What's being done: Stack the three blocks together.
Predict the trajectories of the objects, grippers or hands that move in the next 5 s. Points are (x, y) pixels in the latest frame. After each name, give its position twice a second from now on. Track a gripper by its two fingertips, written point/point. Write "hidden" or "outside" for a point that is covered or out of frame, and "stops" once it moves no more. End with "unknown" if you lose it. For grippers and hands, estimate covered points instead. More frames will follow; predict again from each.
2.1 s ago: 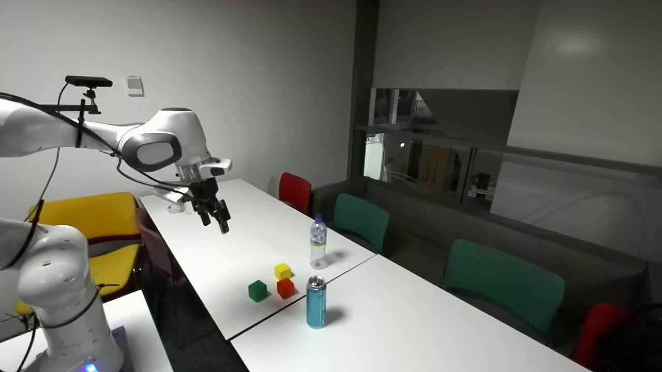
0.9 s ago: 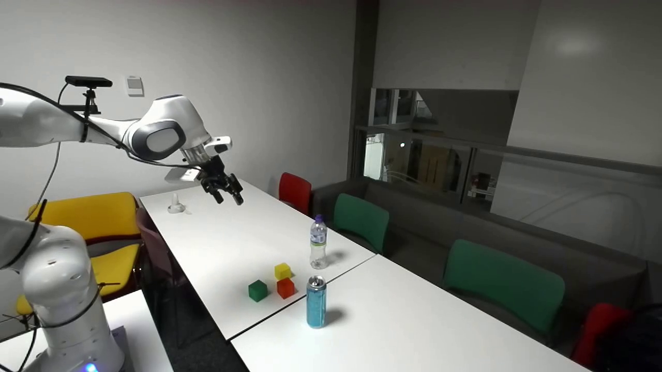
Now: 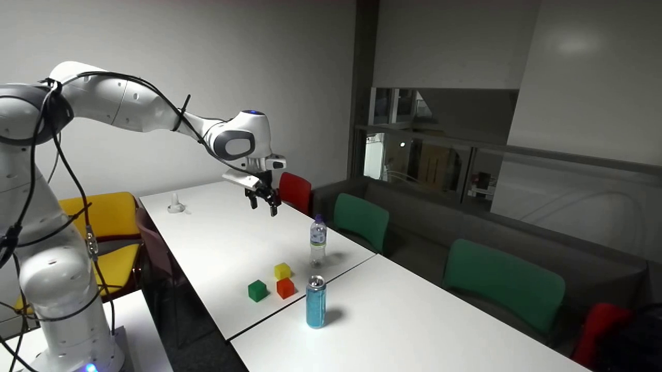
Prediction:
gripper: (274, 216)/(256, 209) (275, 214)/(257, 208) (275, 215)/(257, 208) (275, 215)/(257, 208) (275, 215)/(257, 208) (275, 215)/(257, 208) (276, 215)/(259, 207) (283, 228)/(266, 219) (297, 241)/(281, 231) (302, 249)/(286, 239) (298, 260)/(283, 248)

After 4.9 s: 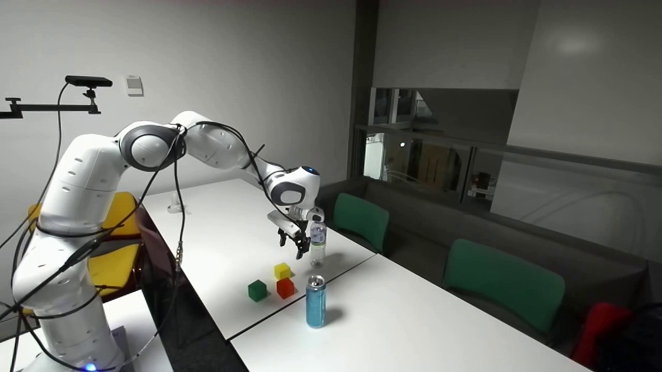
gripper: (298, 259)/(283, 247) (291, 269)/(277, 255) (284, 280)/(272, 265) (289, 282)/(278, 267) (288, 283)/(279, 267) (290, 283)/(282, 268) (289, 288)/(281, 274) (290, 293)/(281, 279) (290, 293)/(283, 282) stops

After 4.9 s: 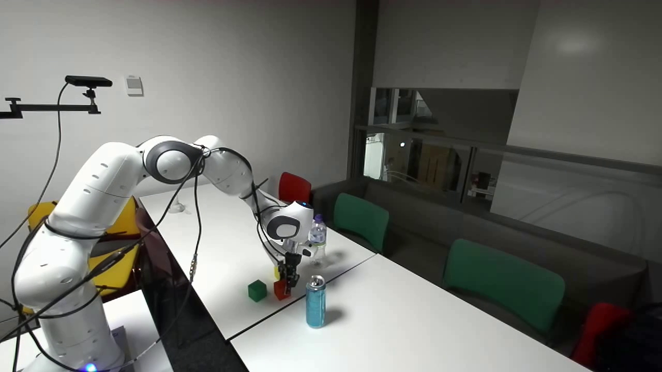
red block: (282, 289) (282, 286) (281, 279) (276, 278) (270, 275) (265, 273) (261, 273) (257, 272) (255, 274) stops
gripper: (287, 294)/(281, 285) (286, 291)/(281, 283) (286, 283)/(281, 275) (280, 282)/(275, 274) (275, 279)/(270, 271) (272, 276)/(265, 269) (266, 277)/(258, 270) (264, 275)/(256, 268) (262, 277)/(253, 271) stops

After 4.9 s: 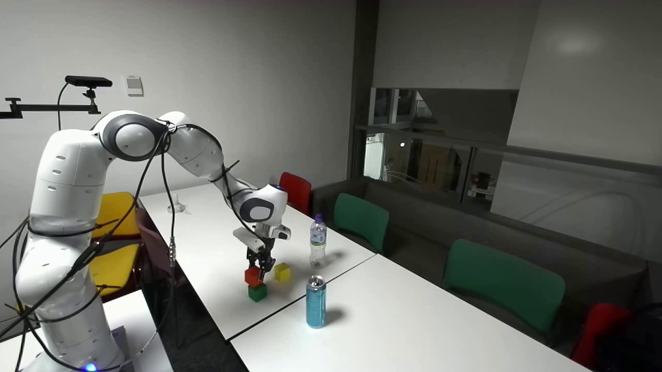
gripper: (260, 280)/(252, 273) (260, 280)/(251, 273) (259, 280)/(250, 273) (258, 282)/(250, 275) (259, 283)/(249, 275) (261, 284)/(247, 271) (263, 282)/(248, 270) (267, 275)/(253, 264) (281, 261)/(266, 252) (285, 253)/(268, 246) (282, 251)/(264, 245)

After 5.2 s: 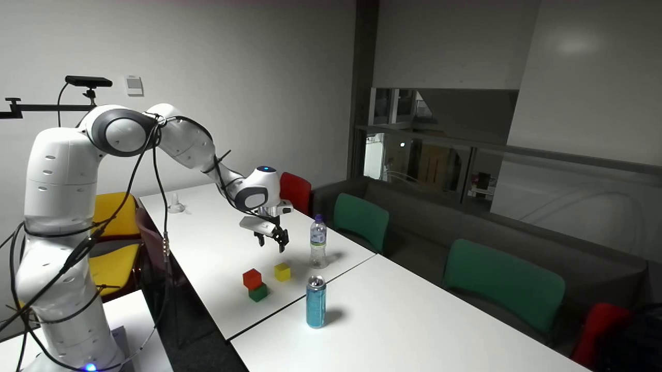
gripper: (281, 251)/(263, 246) (282, 251)/(264, 246) (288, 250)/(271, 245) (294, 251)/(276, 246) (297, 256)/(280, 251) (293, 263)/(277, 257) (290, 266)/(274, 259) stops

